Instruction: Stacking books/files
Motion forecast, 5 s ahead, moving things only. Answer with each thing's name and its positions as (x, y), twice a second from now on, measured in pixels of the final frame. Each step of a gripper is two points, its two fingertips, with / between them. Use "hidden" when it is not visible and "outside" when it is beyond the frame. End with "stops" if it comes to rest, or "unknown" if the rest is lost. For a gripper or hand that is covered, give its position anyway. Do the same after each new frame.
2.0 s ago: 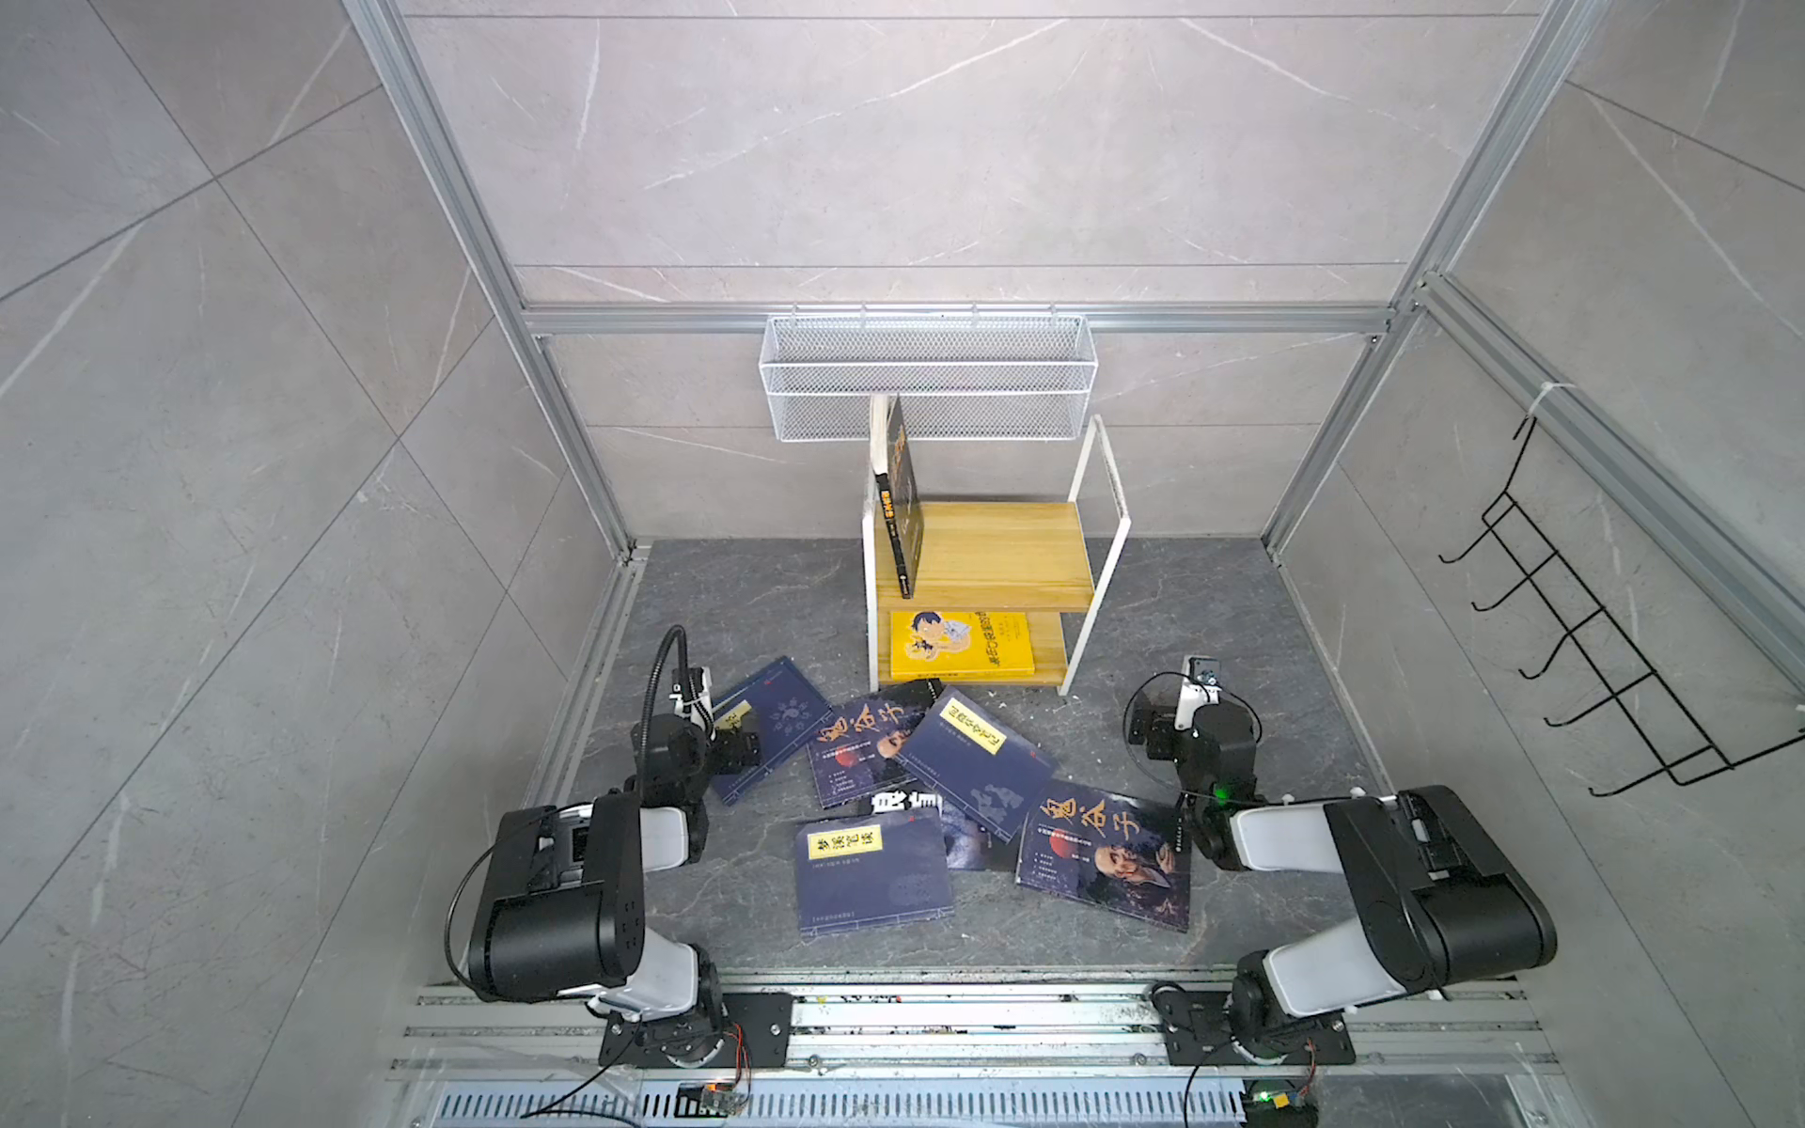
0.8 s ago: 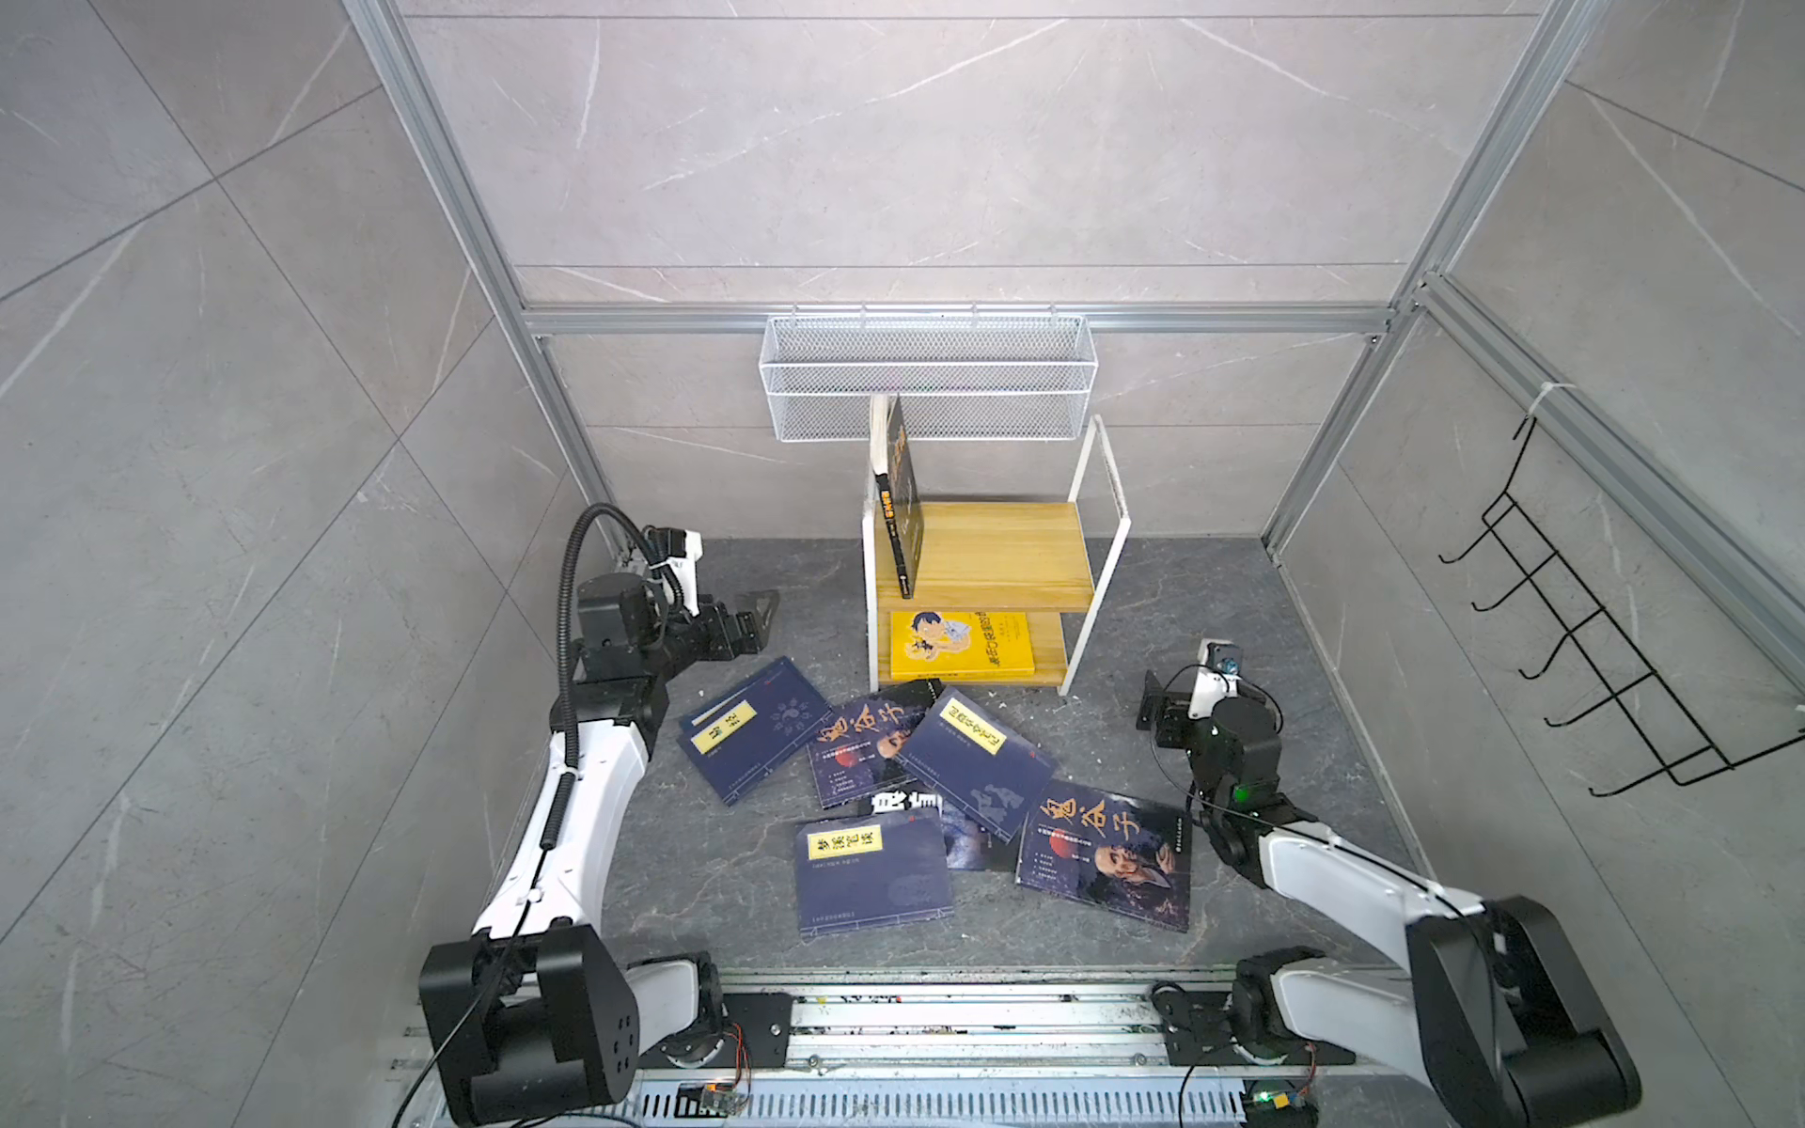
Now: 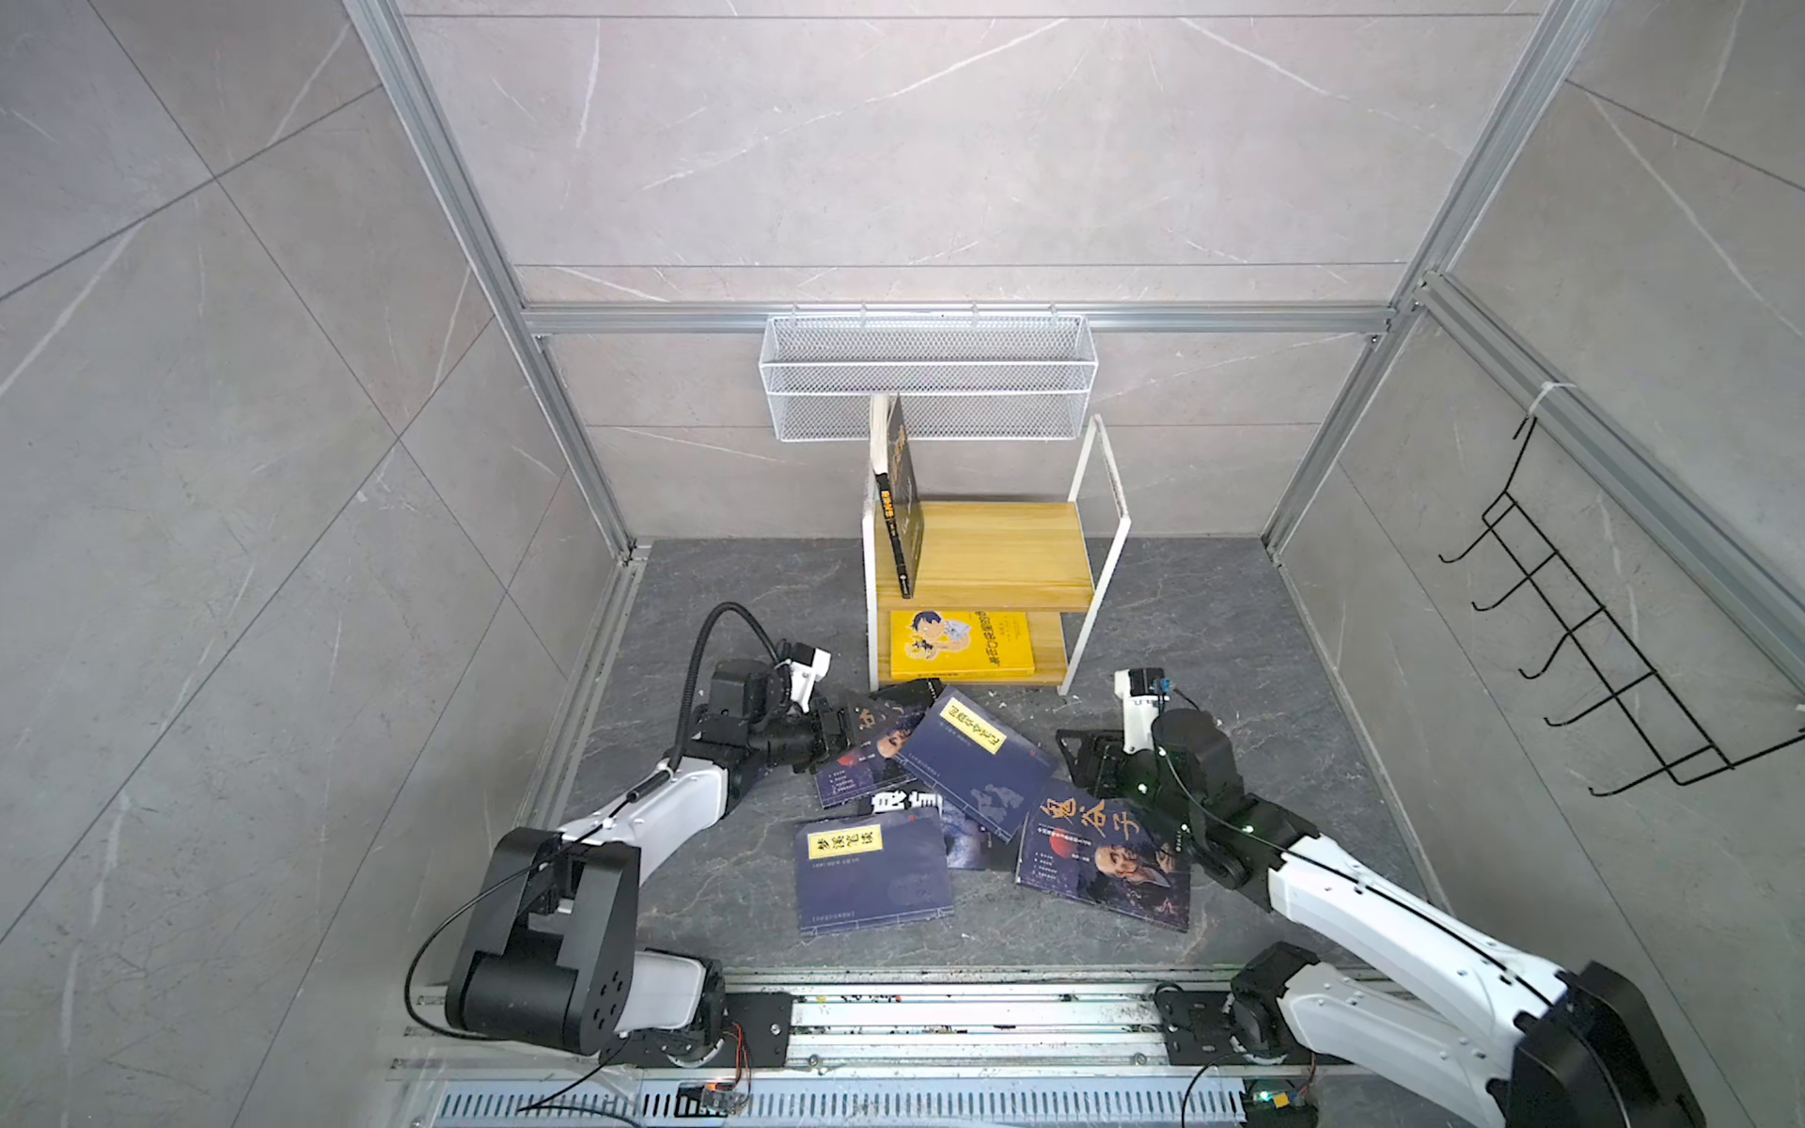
navy book with yellow label: (976, 761) (976, 761) (976, 761) (976, 761) (974, 759) (970, 752) (964, 744) (968, 737) (975, 734) (967, 742) (989, 712)
robot's left gripper: (864, 738)/(895, 716) (874, 763)/(908, 738) (879, 756)/(911, 733) (894, 746)/(915, 727) (913, 754)/(926, 741) (921, 741)/(925, 738) (918, 718)/(921, 716) (918, 716)/(921, 713) (920, 712)/(923, 710) (923, 709)/(927, 706) (867, 699)/(892, 684)
robot's right gripper: (1057, 735)/(1092, 735) (1031, 760)/(1038, 760) (1032, 765)/(1038, 765) (1031, 764)/(1036, 764) (1032, 768)/(1037, 768) (1028, 775)/(1044, 774) (988, 769)/(1034, 741) (948, 795)/(989, 752) (945, 793)/(984, 755) (970, 766)/(974, 763) (1009, 757)/(1014, 754)

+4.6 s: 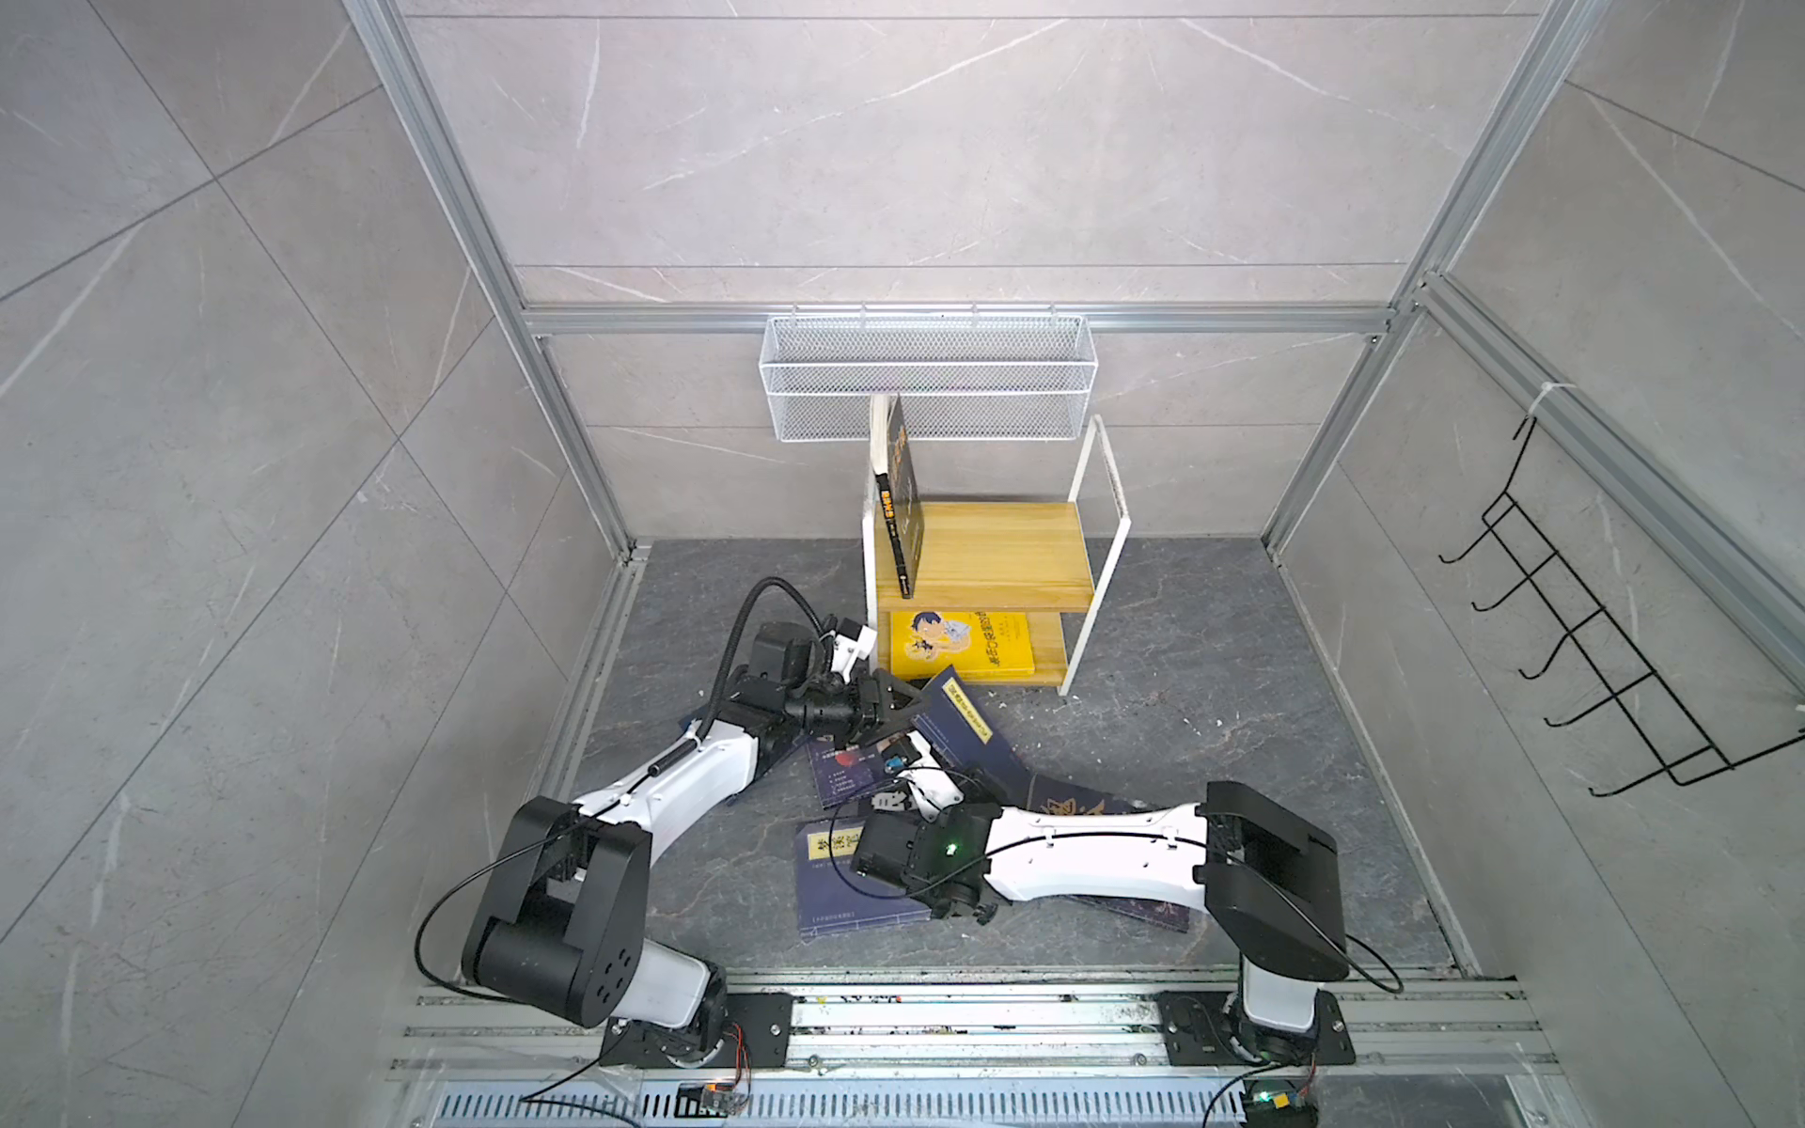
navy book with yellow label: (965, 744) (995, 704) (992, 637) (982, 536) (951, 488) (939, 495) (932, 505) (931, 508) (917, 514) stops
robot's left gripper: (915, 715)/(930, 700) (849, 696)/(878, 682) (766, 691)/(821, 697) (740, 718)/(800, 736) stops
robot's right gripper: (972, 765)/(976, 763) (1017, 751)/(1022, 748) (1007, 697)/(1014, 695) (1007, 571)/(1014, 571) (955, 526)/(961, 526) (943, 527)/(949, 526) (932, 546)/(947, 544) (921, 570)/(943, 565) (915, 576)/(926, 573) (898, 602)/(927, 589) (938, 634)/(961, 623)

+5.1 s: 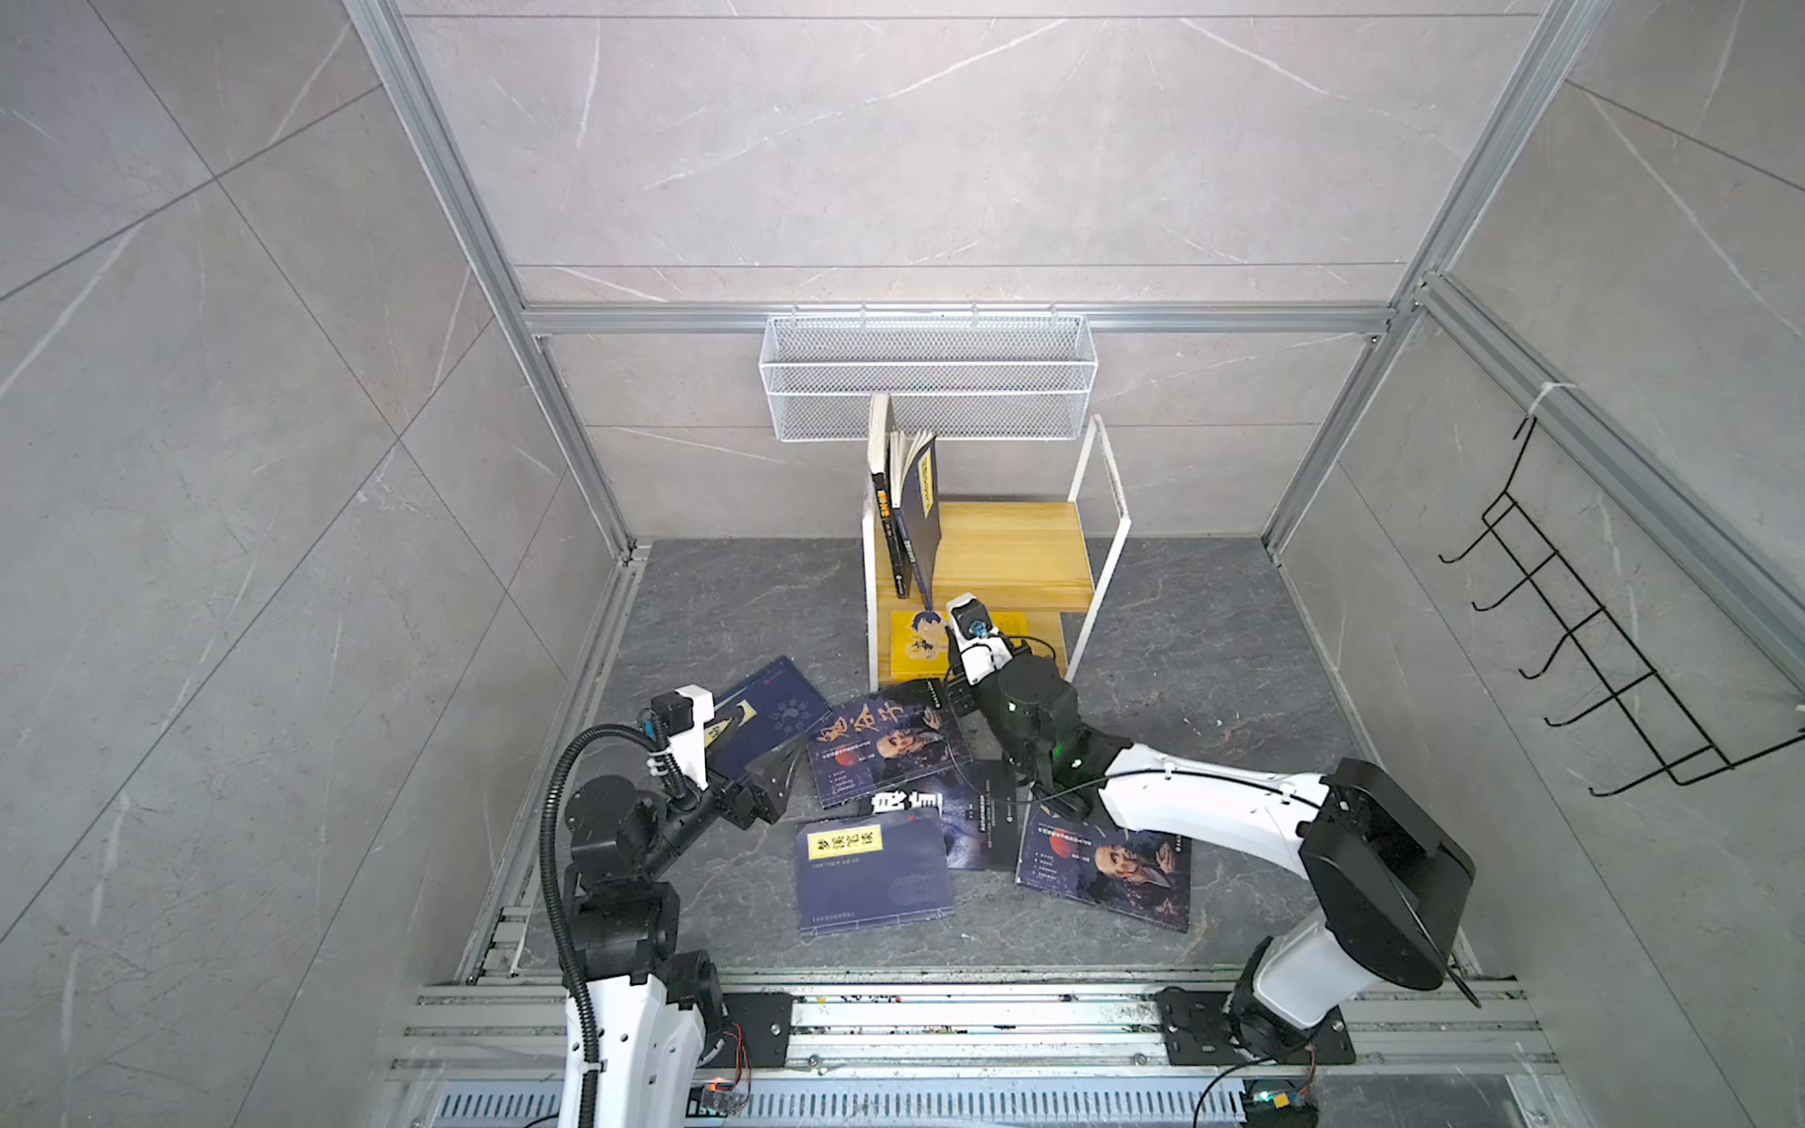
robot's right gripper: (948, 628)/(966, 620) (958, 541)/(960, 540) (930, 542)/(932, 541) (946, 563)/(966, 554) (910, 591)/(940, 564) (903, 582)/(922, 562) (910, 567)/(922, 554) (916, 597)/(932, 579) (961, 552)/(970, 548) (947, 543)/(954, 541) (931, 540)/(937, 538)

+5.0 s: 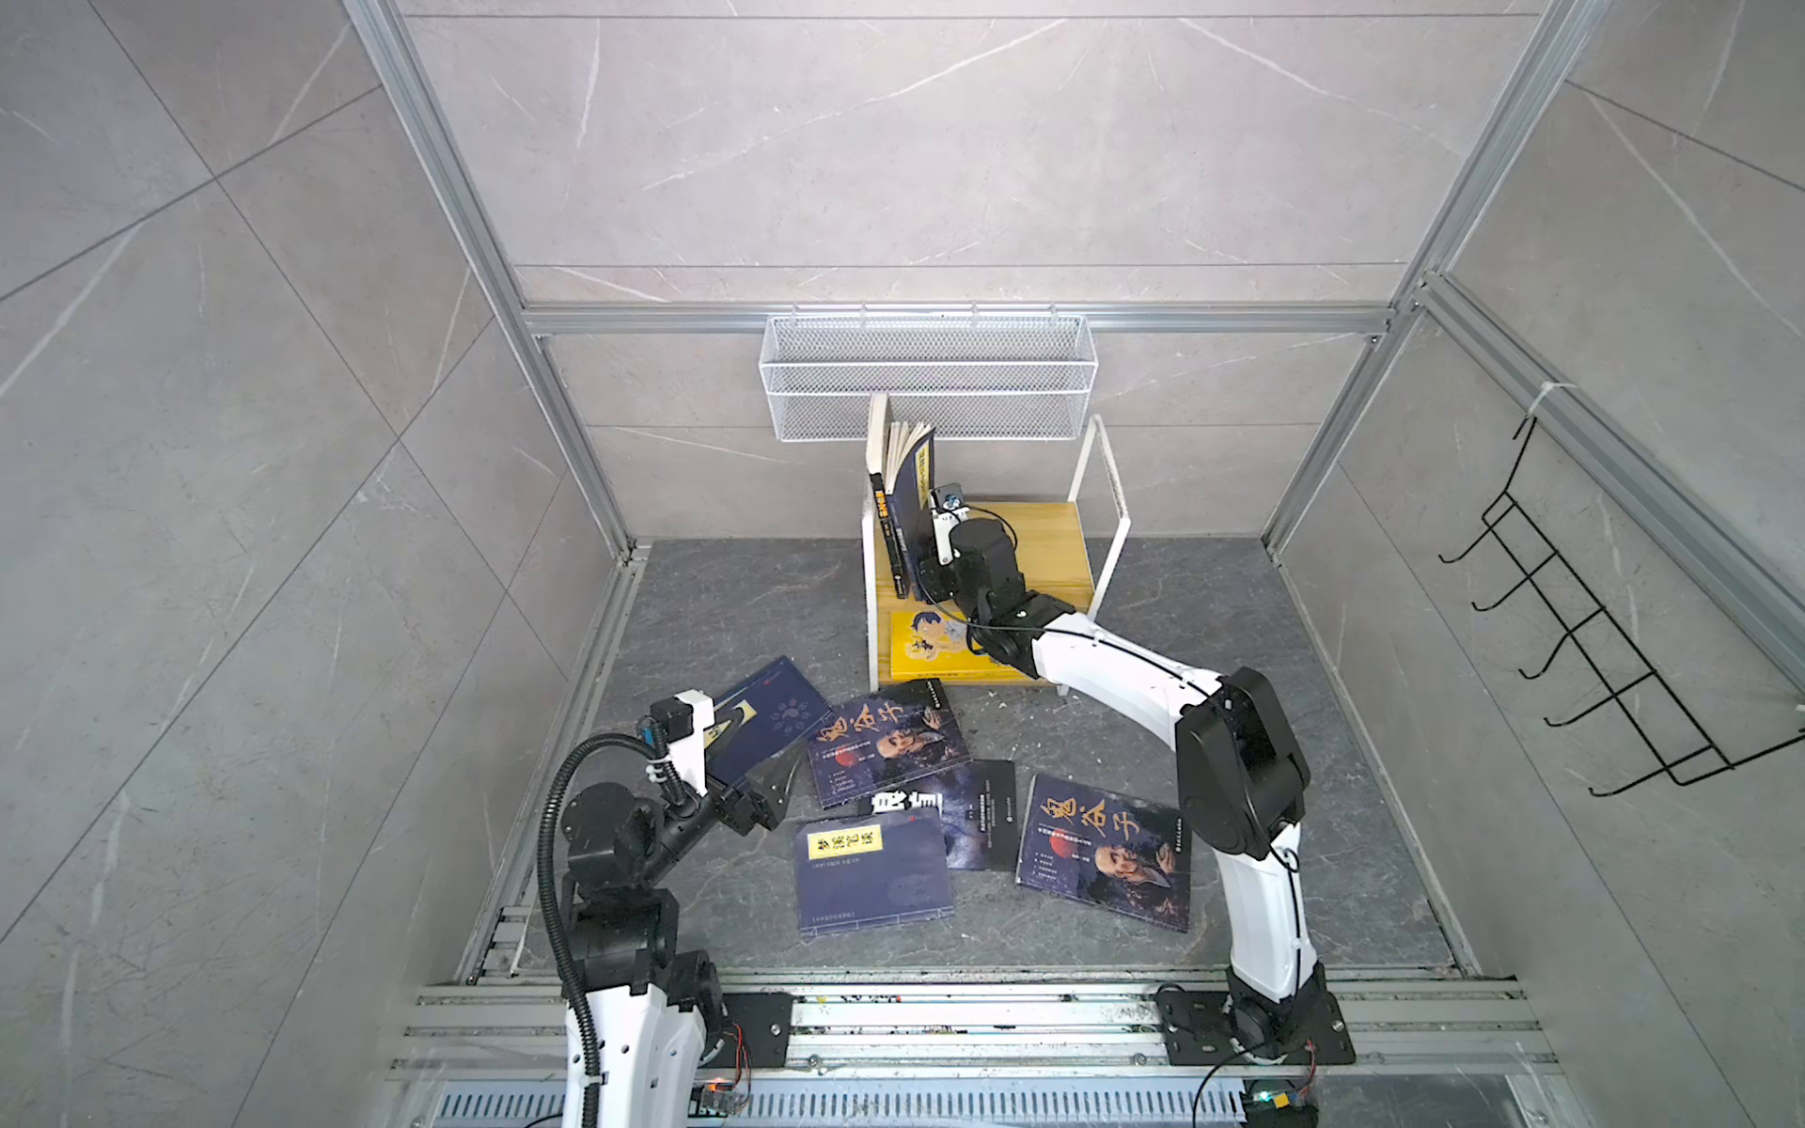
robot's left gripper: (743, 711)/(803, 741) (743, 711)/(803, 741) (742, 711)/(802, 741) (717, 709)/(780, 715) (691, 750)/(746, 715) (665, 793)/(689, 729) (667, 809)/(685, 744) (674, 793)/(687, 731) (678, 788)/(690, 727) (686, 779)/(696, 727) (698, 767)/(704, 722)
robot's right gripper: (931, 540)/(937, 538) (927, 540)/(934, 538) (939, 539)/(946, 537) (986, 564)/(1000, 560) (967, 673)/(996, 655) (907, 754)/(913, 748) (805, 719)/(807, 717) (802, 695)/(804, 693) (811, 700)/(813, 699) stops

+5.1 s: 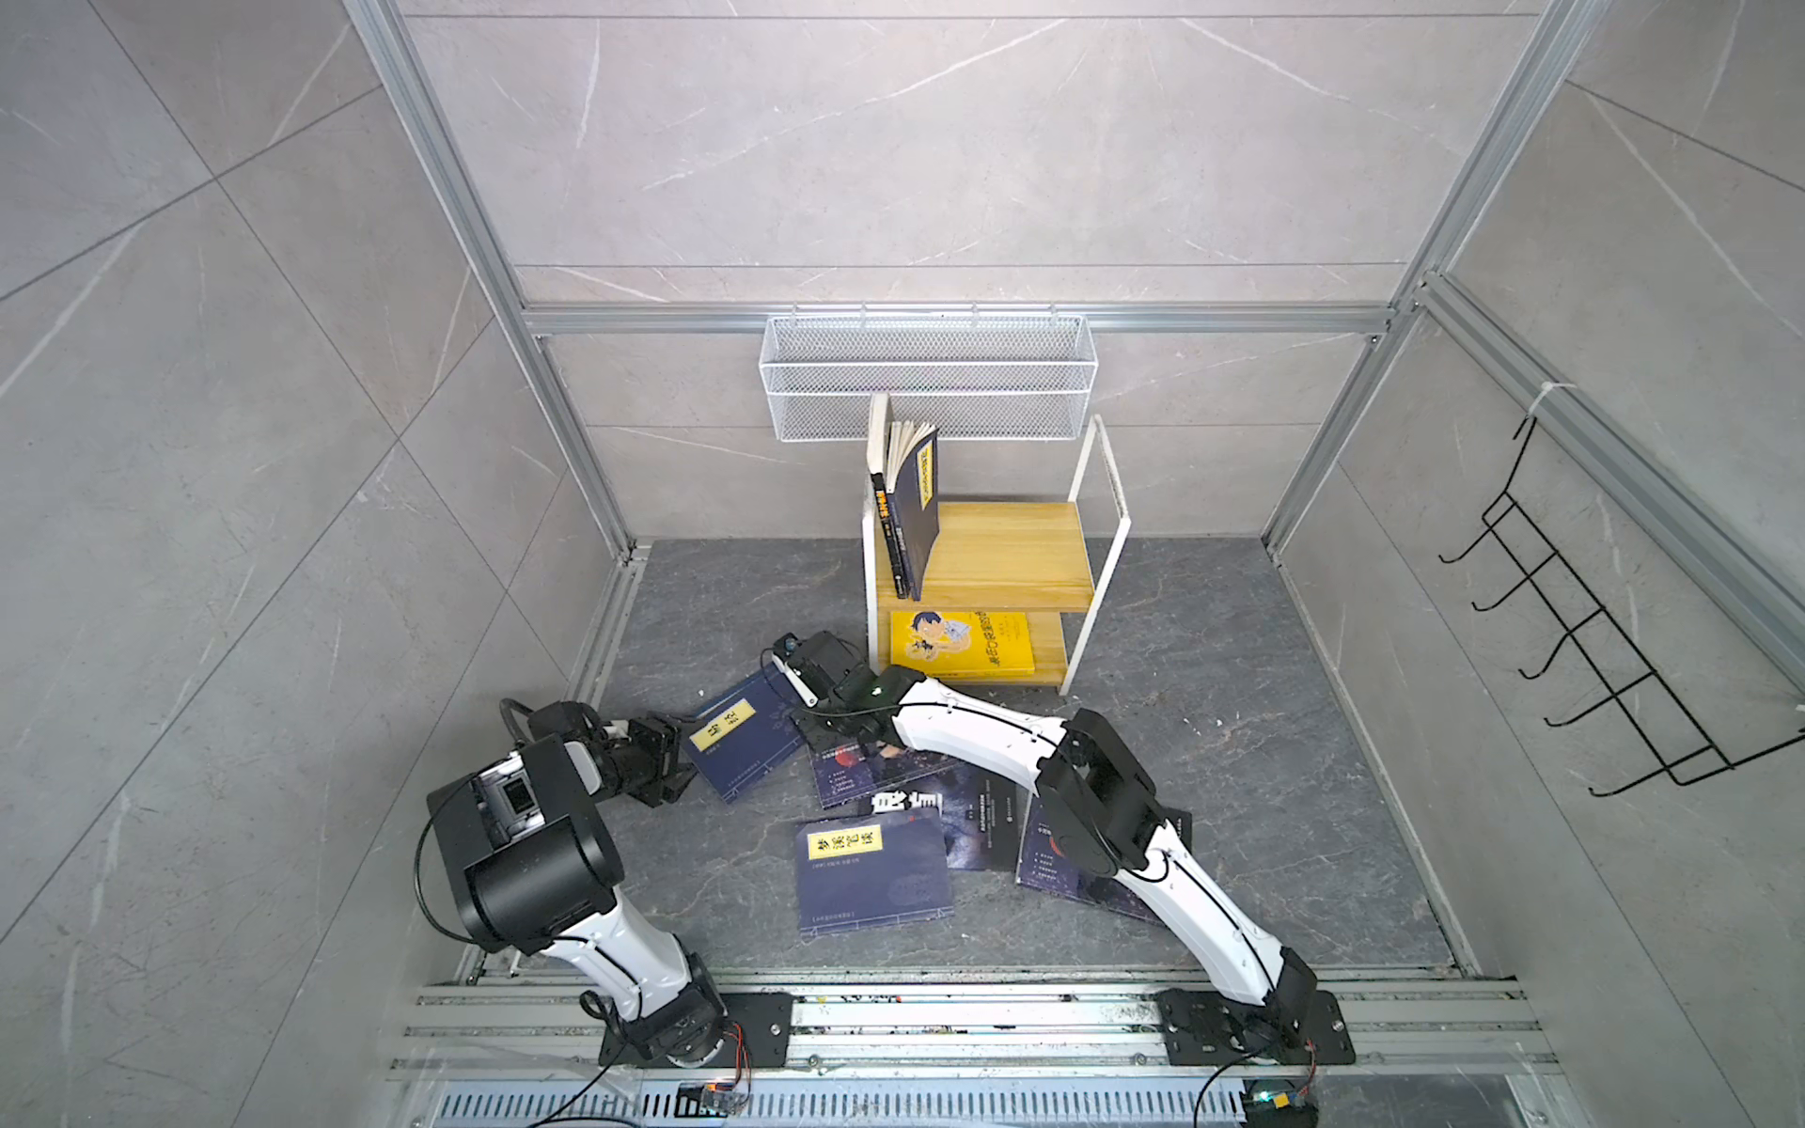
navy book with yellow label: (756, 725) (759, 722) (760, 717) (764, 714) (772, 716) (819, 714) (844, 720) (864, 725) (906, 711) (958, 638) (973, 539)
robot's left gripper: (700, 766)/(705, 724) (708, 764)/(713, 736) (713, 748)/(714, 742) (716, 731)/(717, 726) (722, 728)/(723, 723) (761, 717)/(763, 714) (792, 721)/(793, 717) (791, 722)/(796, 706) (750, 716)/(775, 688) (750, 723)/(802, 730) (742, 737)/(800, 752)
robot's right gripper: (809, 712)/(810, 711) (811, 710)/(812, 709) (816, 704)/(818, 703) (832, 750)/(844, 738) (861, 777)/(890, 737) (847, 798)/(875, 752) (848, 764)/(868, 734) (867, 748)/(870, 744) (925, 731)/(929, 726) (986, 648)/(992, 646) (984, 567)/(991, 566)

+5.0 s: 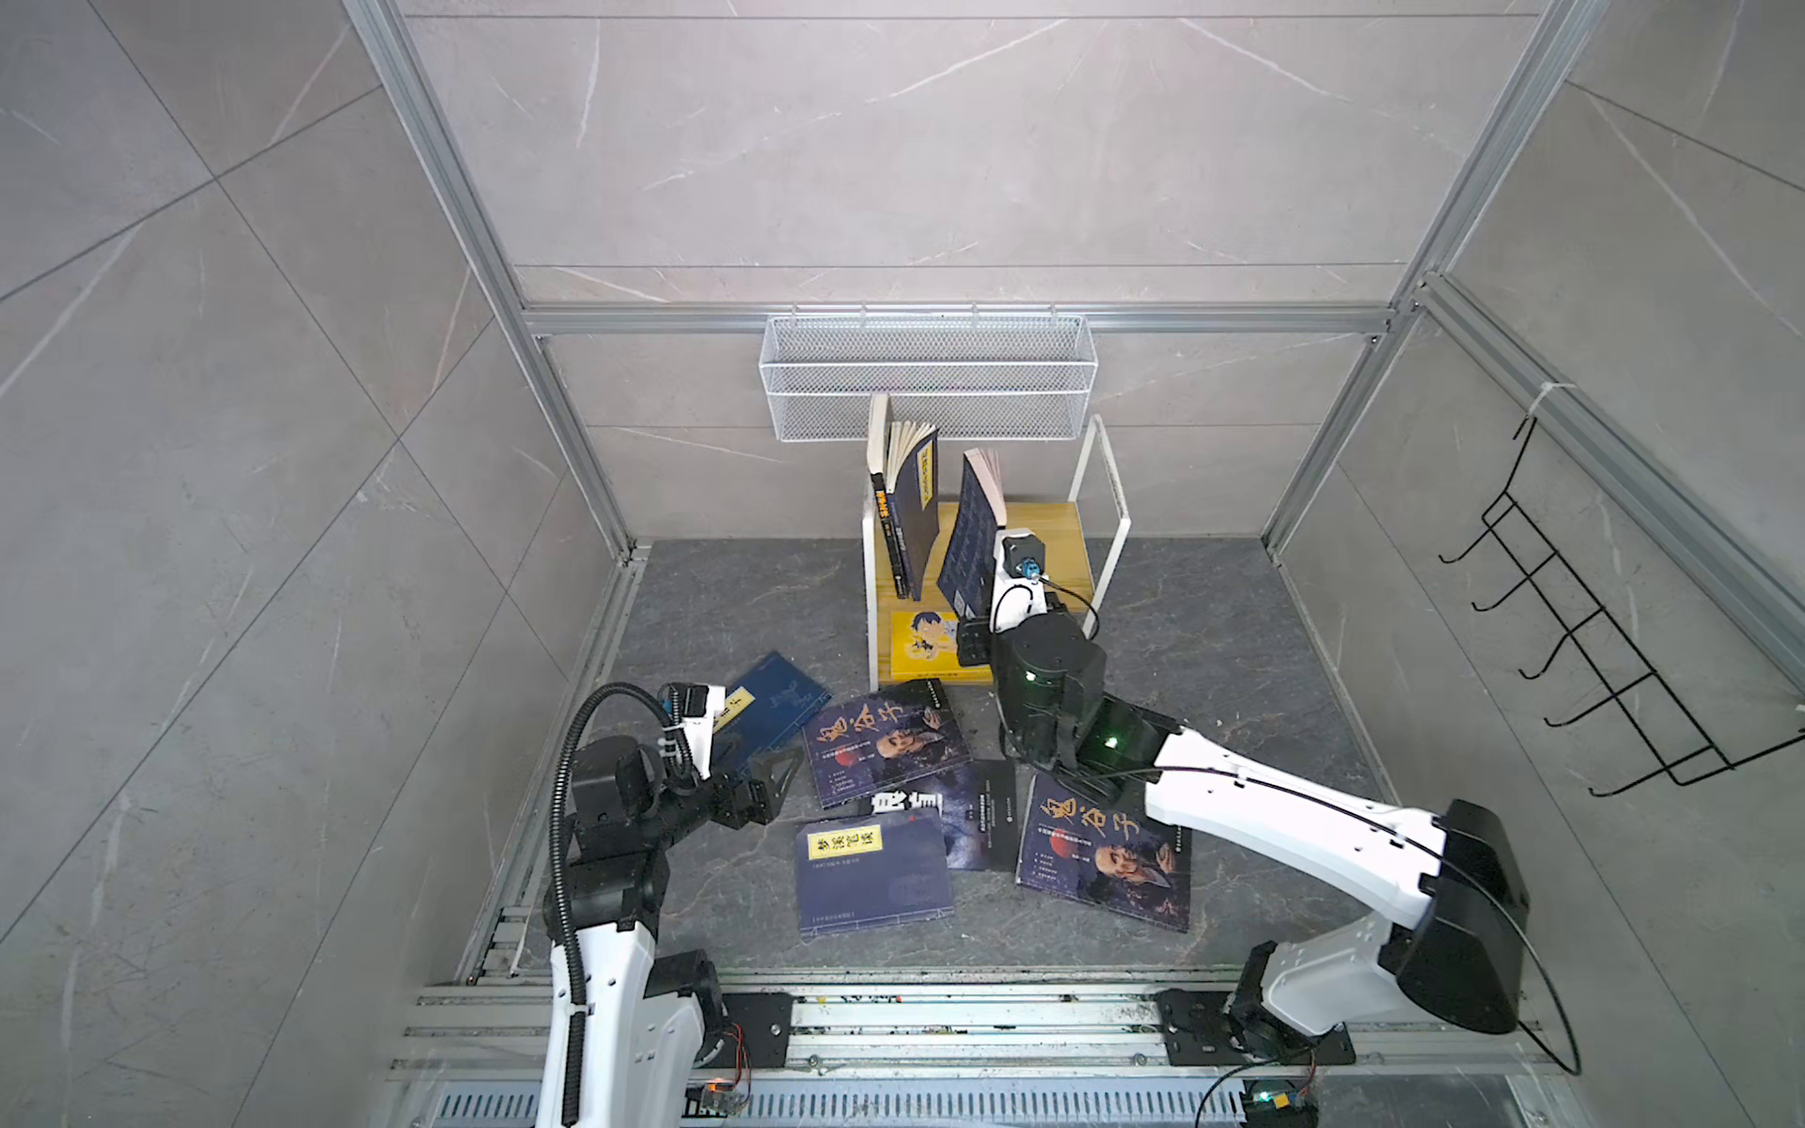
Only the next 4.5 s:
navy book with yellow label: (973, 539) (965, 493) (934, 496) (923, 500) stops
robot's right gripper: (984, 567)/(991, 566) (963, 522)/(969, 522) (935, 519)/(941, 519) (909, 535)/(929, 529) (927, 579)/(956, 567) (985, 538)/(1000, 534) (980, 495)/(987, 494) (958, 503)/(964, 502) (941, 509)/(947, 508) (939, 514)/(944, 512)

